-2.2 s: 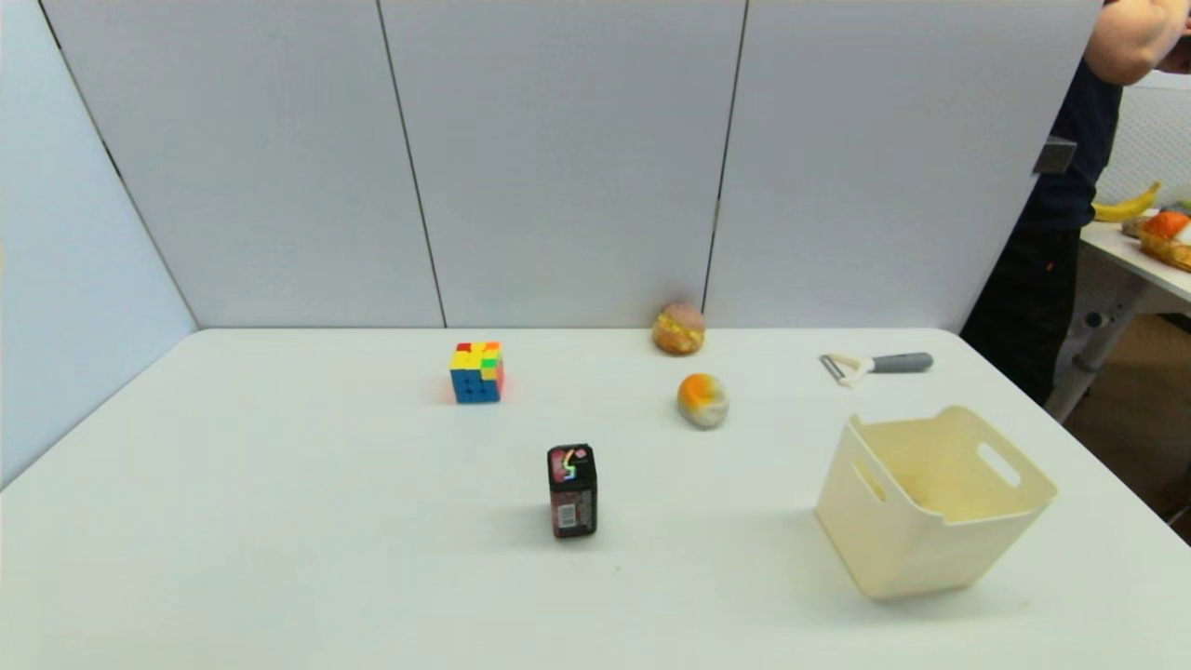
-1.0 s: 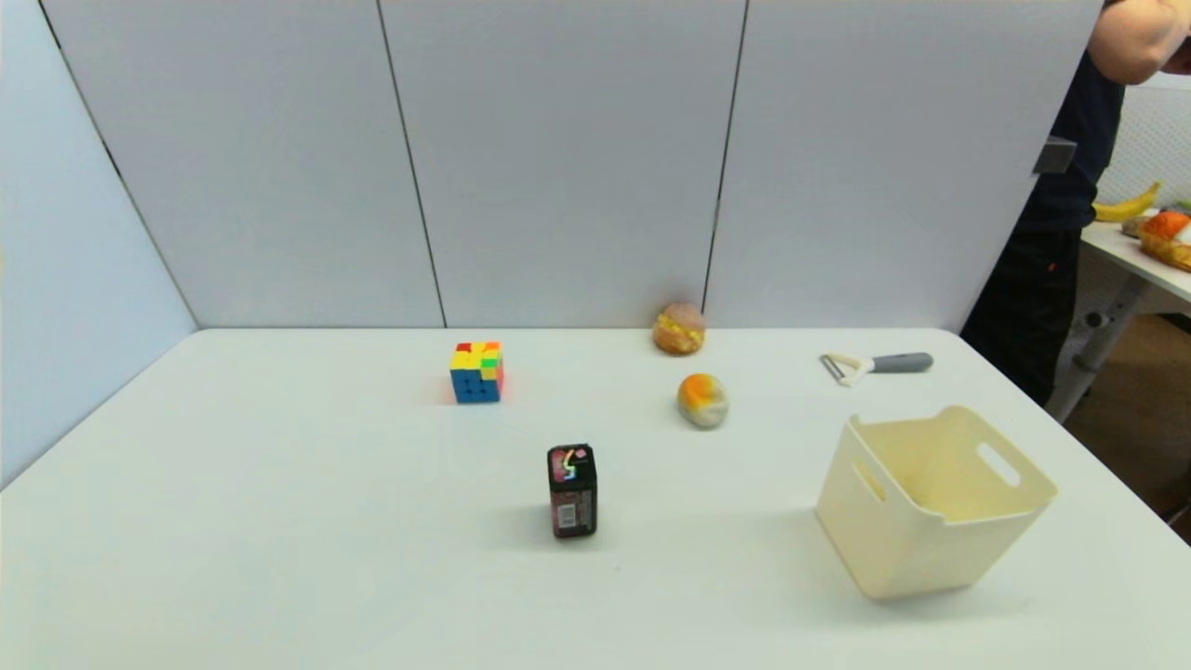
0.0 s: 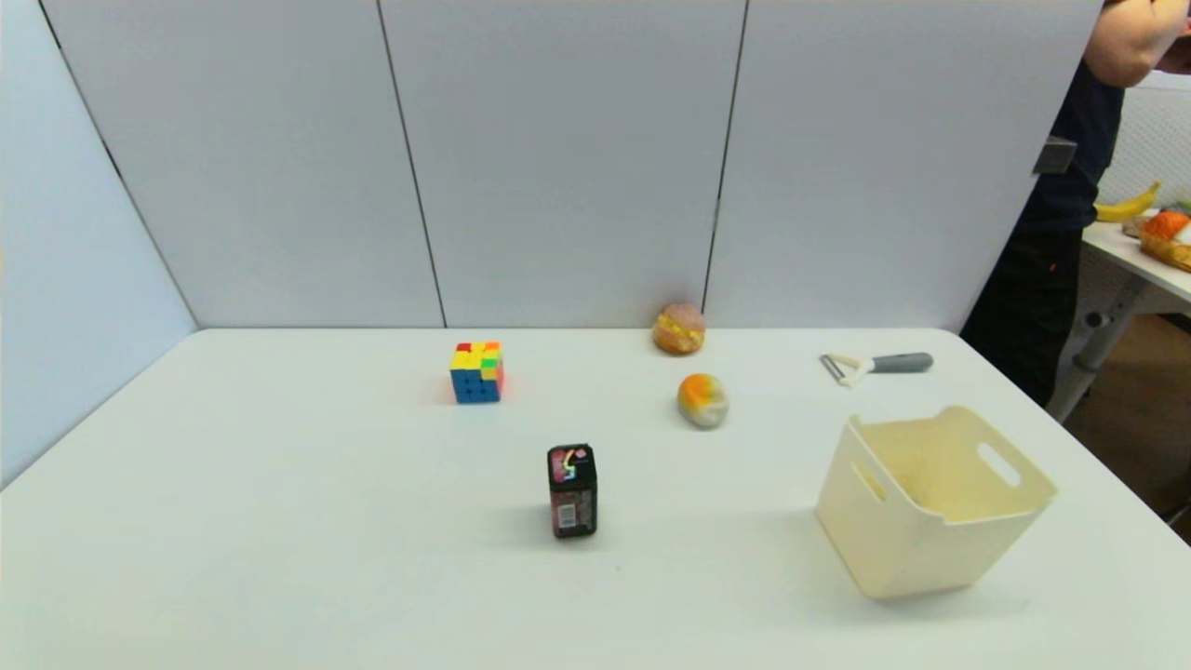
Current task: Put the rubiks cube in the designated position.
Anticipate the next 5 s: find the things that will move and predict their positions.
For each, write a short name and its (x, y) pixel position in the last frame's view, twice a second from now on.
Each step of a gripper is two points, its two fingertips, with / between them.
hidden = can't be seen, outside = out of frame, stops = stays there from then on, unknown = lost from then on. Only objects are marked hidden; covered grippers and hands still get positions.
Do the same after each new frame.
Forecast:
robot's left gripper: outside outside outside/(96, 602) (57, 412)/(176, 440) (255, 339)/(348, 373) (344, 311)/(437, 333) (427, 322)/(522, 338) (466, 314)/(556, 323) (438, 325)/(519, 328) (444, 345)/(522, 347) (450, 360)/(526, 362)

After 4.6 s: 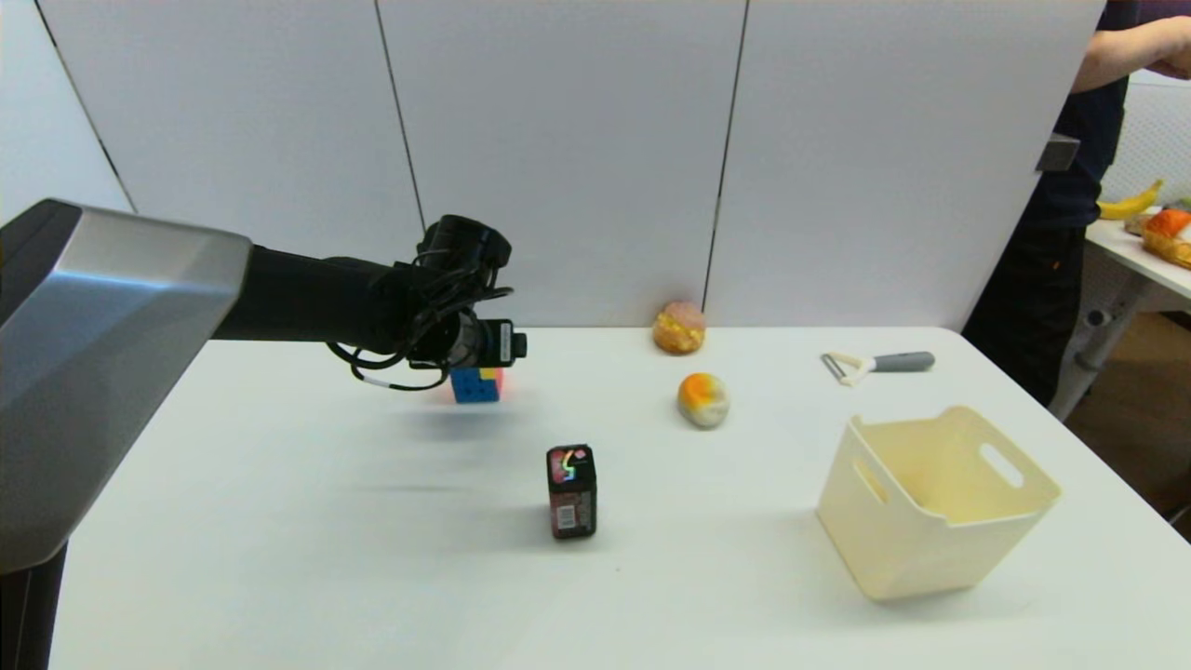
multicolored Rubik's cube: (478, 372) (478, 372) (478, 372) (478, 372) (478, 366) (477, 344) (500, 315) (581, 307) (656, 364) (723, 441) (771, 503)
robot's left gripper: (446, 348)/(523, 349) (450, 361)/(526, 364) (447, 366)/(521, 367) (446, 366)/(519, 367) (462, 365)/(503, 365) (460, 357)/(502, 357) (478, 305)/(522, 304) (577, 285)/(623, 290) (646, 336)/(695, 355) (719, 431)/(776, 477) (773, 483)/(834, 540)

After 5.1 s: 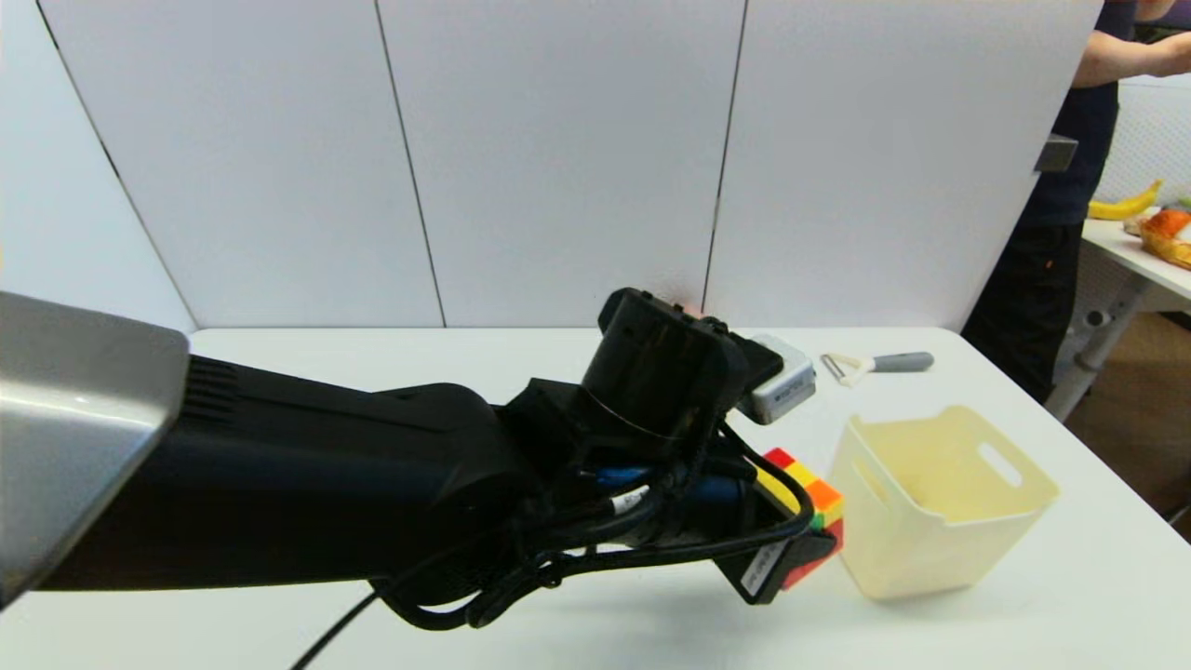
robot's left gripper: (781, 490)/(842, 547) (785, 503)/(841, 555) (776, 499)/(829, 547) (772, 500)/(824, 547) (777, 492)/(830, 537) (770, 487)/(838, 547) (757, 461)/(840, 529) (723, 408)/(809, 467) (612, 324)/(685, 360) (437, 259)/(508, 276) (226, 291)/(314, 299)

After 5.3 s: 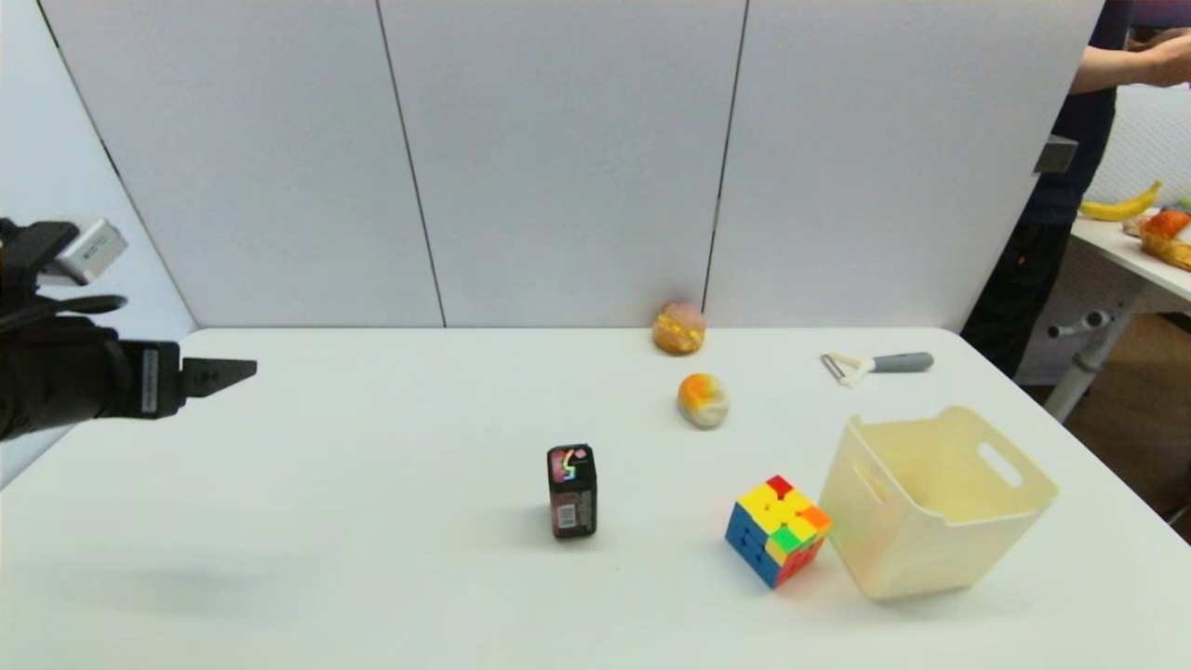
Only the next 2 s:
robot's left gripper: (159, 353)/(261, 361) (79, 560)/(200, 586) outside outside outside

